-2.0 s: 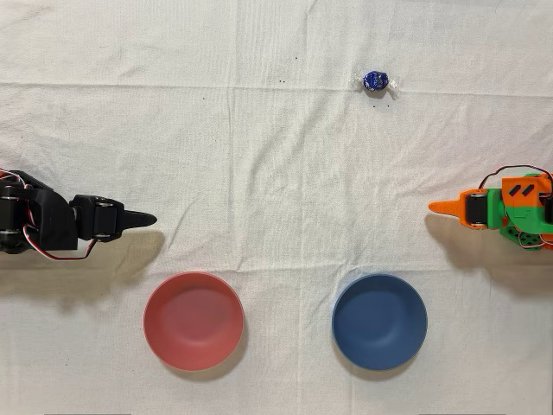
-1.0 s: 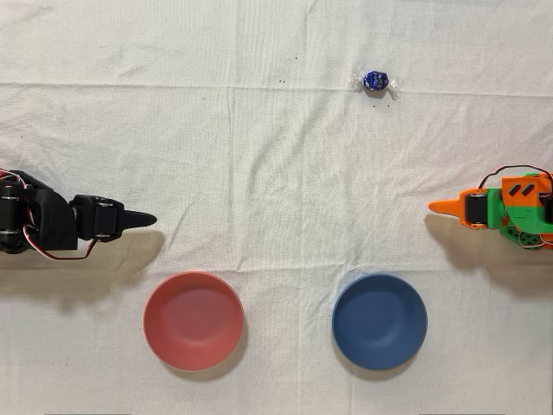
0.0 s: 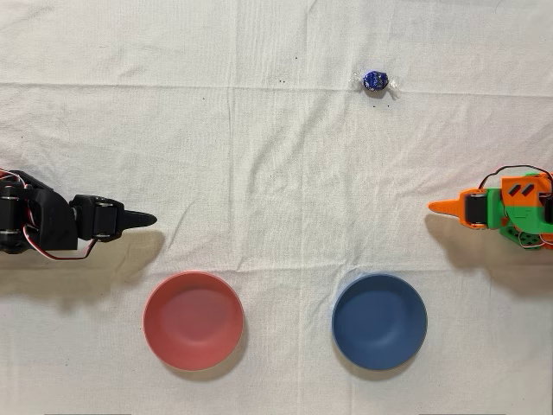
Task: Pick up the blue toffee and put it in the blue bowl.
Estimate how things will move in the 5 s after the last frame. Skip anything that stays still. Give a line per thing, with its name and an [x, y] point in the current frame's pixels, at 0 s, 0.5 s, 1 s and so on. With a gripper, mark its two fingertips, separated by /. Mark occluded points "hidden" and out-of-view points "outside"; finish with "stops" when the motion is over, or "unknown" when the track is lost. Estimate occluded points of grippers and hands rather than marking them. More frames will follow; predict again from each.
gripper: [419, 209]/[419, 209] [418, 204]/[418, 204] [426, 171]/[426, 171] [425, 121]/[425, 121] [414, 78]/[414, 78] [400, 73]/[400, 73] [389, 70]/[392, 74] [381, 62]/[394, 81] [371, 72]/[385, 91] [364, 76]/[380, 97] [361, 77]/[377, 98]

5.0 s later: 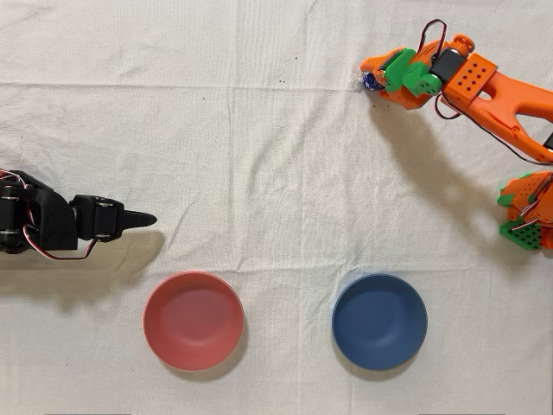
blue wrapped toffee: [375, 81] [375, 82] [377, 85] [388, 97] [389, 125] [386, 203] [385, 293] [387, 315] [377, 326] stops
gripper: [361, 77]/[377, 98] [359, 74]/[374, 92] [358, 74]/[367, 85] [367, 84]/[377, 94] [371, 117]/[382, 123] [367, 205]/[378, 204] [372, 305]/[380, 295] [375, 349]/[381, 337] [379, 342]/[390, 321] [379, 332]/[397, 301] [384, 276]/[385, 276]

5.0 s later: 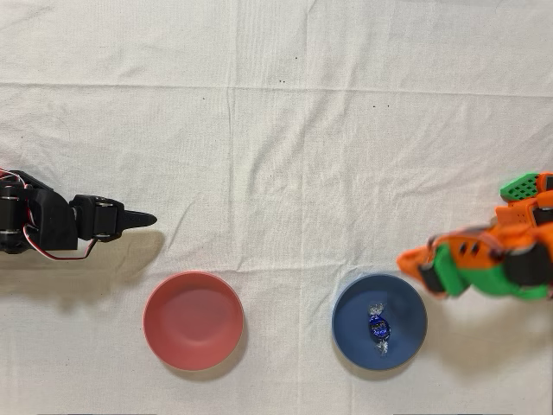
gripper: [384, 276]/[385, 276] [409, 191]/[409, 191] [436, 183]/[436, 183] [427, 189]/[427, 189] [423, 194]/[423, 194] stops

